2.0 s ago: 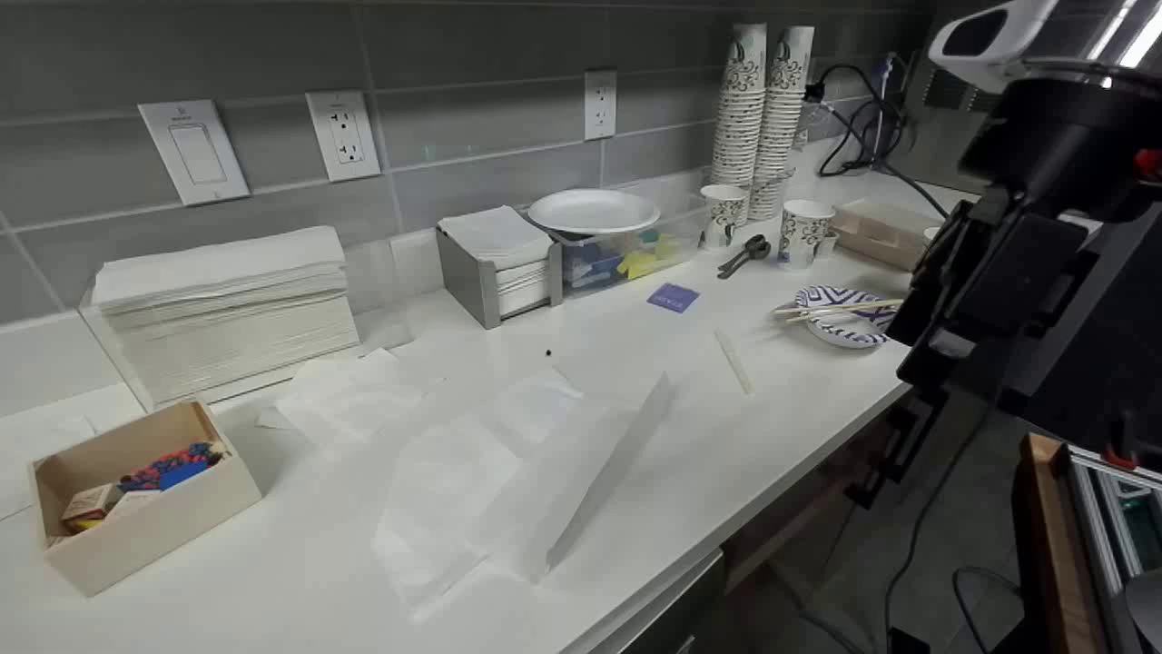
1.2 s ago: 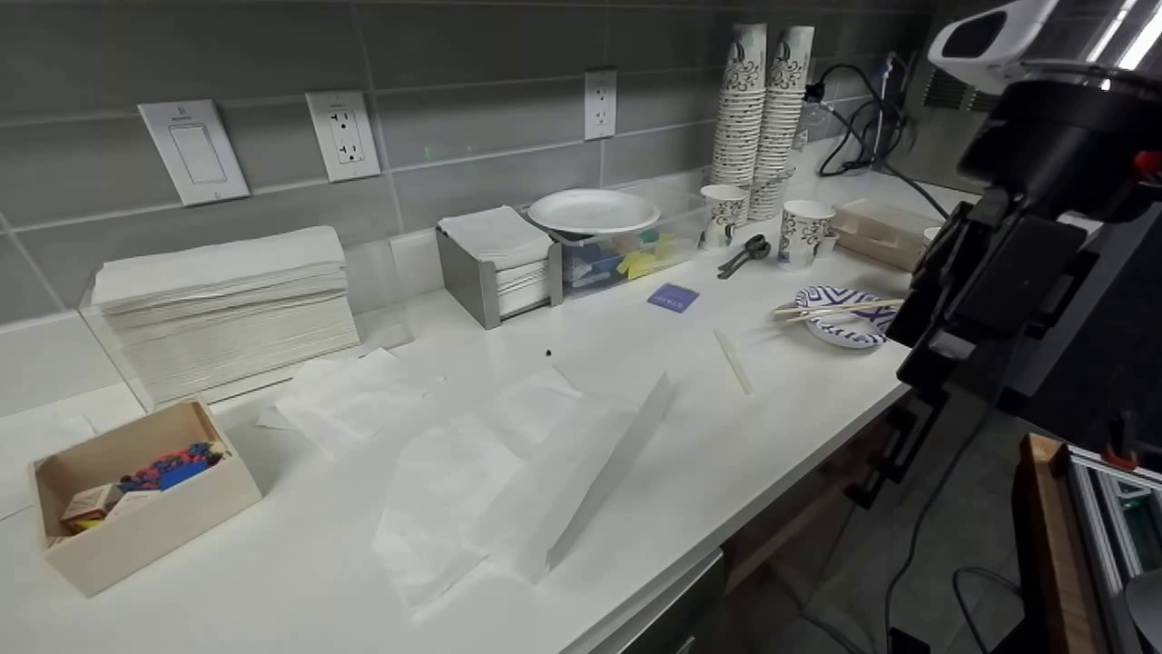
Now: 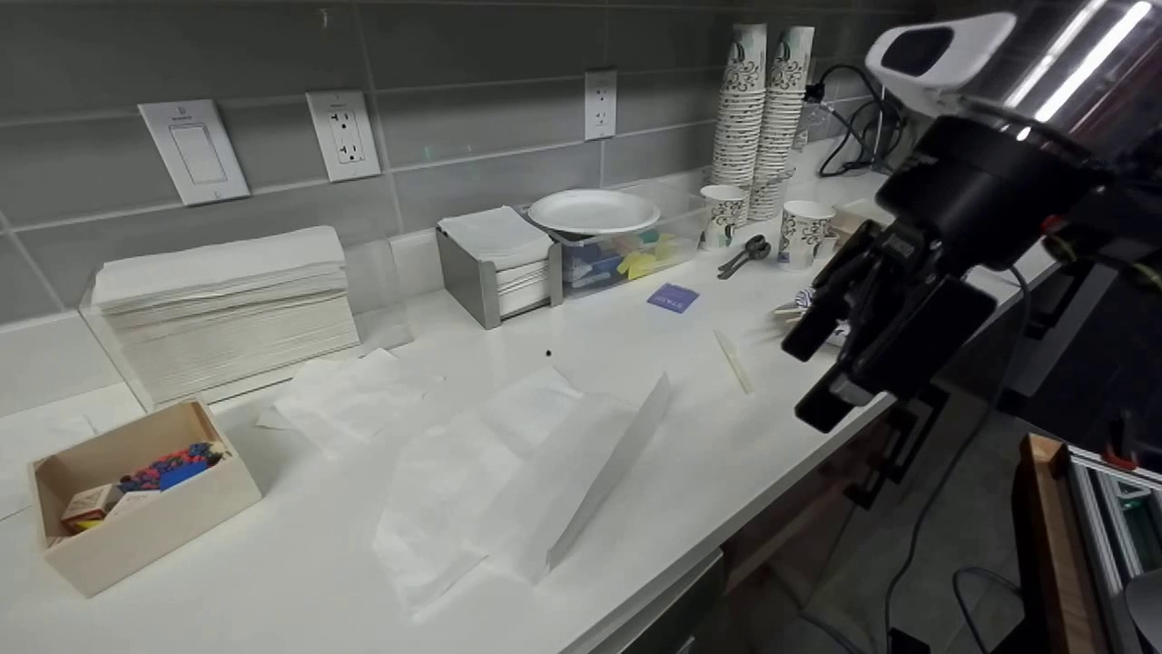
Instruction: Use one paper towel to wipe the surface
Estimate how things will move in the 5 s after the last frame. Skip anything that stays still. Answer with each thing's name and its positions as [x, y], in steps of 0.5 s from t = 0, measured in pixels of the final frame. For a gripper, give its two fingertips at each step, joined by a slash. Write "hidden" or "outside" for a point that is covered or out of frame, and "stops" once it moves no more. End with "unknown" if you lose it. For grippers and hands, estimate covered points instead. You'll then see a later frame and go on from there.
white folded paper towel: [577, 476] [577, 476] [577, 476] [576, 476] [585, 462] [620, 411] [653, 359] [673, 340] [678, 342] [672, 347] [667, 352]
white crumpled paper towel: [487, 487] [487, 487] [487, 487] [487, 487] [492, 481] [507, 471] stops
gripper: [794, 355]/[813, 418] [663, 358]/[678, 436] [601, 392]/[627, 473] [583, 423]/[609, 483] [602, 442]/[607, 455] [621, 381]/[621, 382] [657, 329]/[657, 329] [669, 287]/[669, 287] [687, 301]/[686, 301] [692, 310]/[692, 310] [671, 323]/[670, 323]

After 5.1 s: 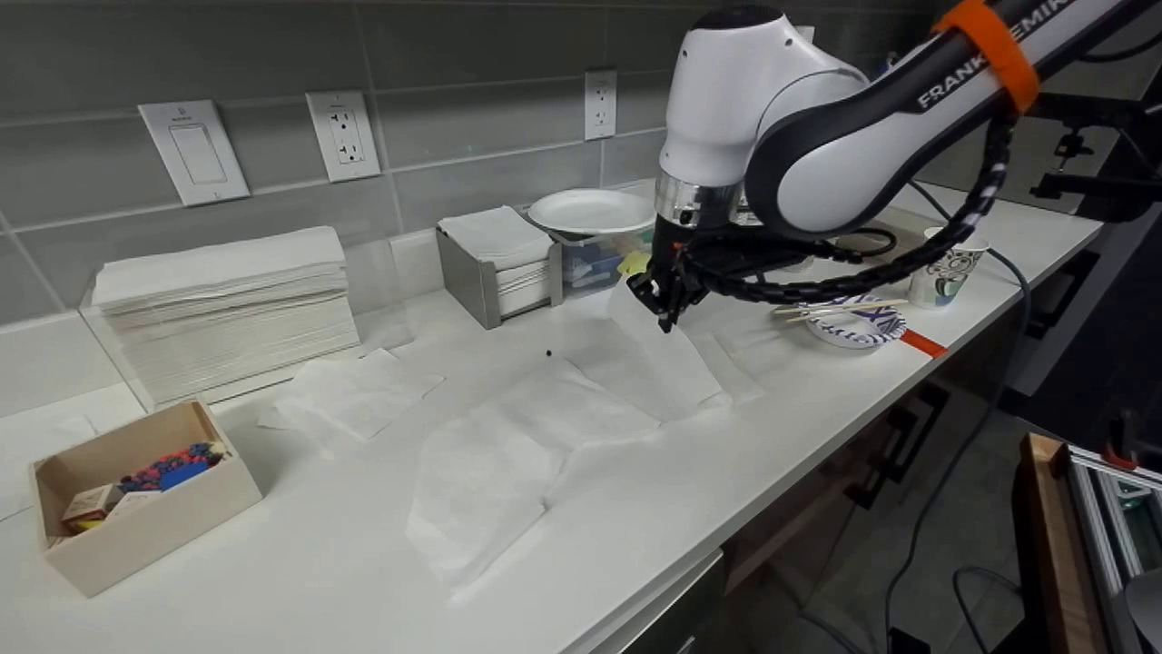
white folded paper towel: [666, 352] [668, 345] [659, 342] [625, 348] [656, 344] [692, 339] [692, 337] [657, 347] [677, 346] [710, 342] [695, 340]
gripper: [667, 326]/[666, 326] [667, 334]/[667, 334] [662, 333]/[662, 333] [635, 338]/[635, 338] [630, 354]/[629, 354] [687, 334]/[687, 334] [689, 326]/[688, 326] [649, 333]/[649, 334] [651, 352]/[650, 352] [704, 333]/[704, 333] [688, 328]/[687, 329]

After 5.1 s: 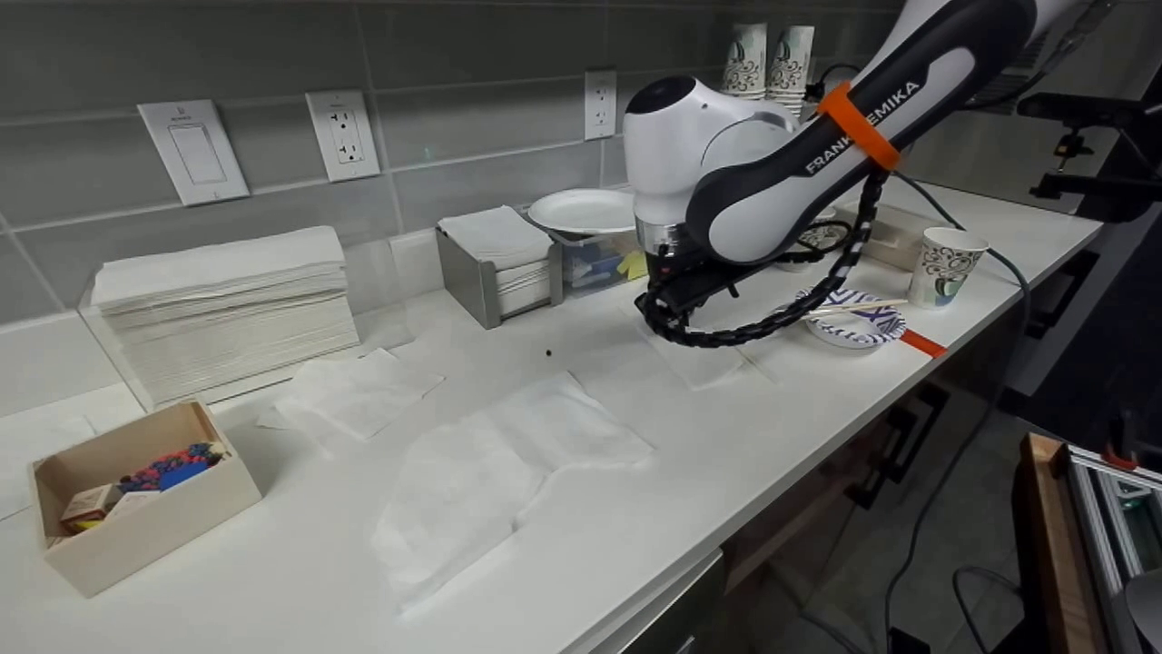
white folded paper towel: [692, 340] [665, 352] [678, 351] [679, 351] [674, 351] [637, 339] [552, 367] [455, 465] [417, 501] [406, 495] [360, 513]
gripper: [682, 328]/[682, 329] [654, 343]/[654, 344] [669, 339]/[669, 340] [681, 330]/[681, 330] [681, 332]/[680, 333] [630, 303]/[629, 304] [540, 325]/[539, 325] [436, 442]/[435, 442] [396, 493]/[395, 494] [379, 484]/[377, 484] [342, 488]/[341, 489]

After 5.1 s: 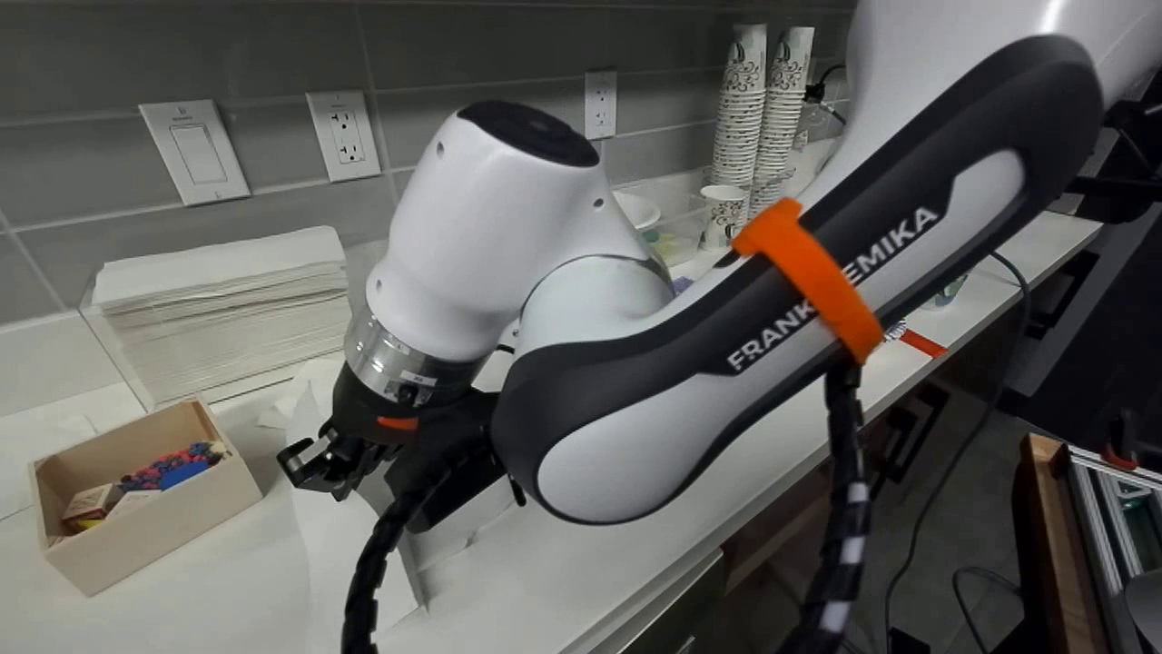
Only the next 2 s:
white folded paper towel: [354, 516] [334, 530] stops
gripper: [339, 488]/[338, 489] [327, 465]/[283, 484] [421, 354]/[330, 407] [523, 307]/[447, 361] [607, 291]/[557, 330]

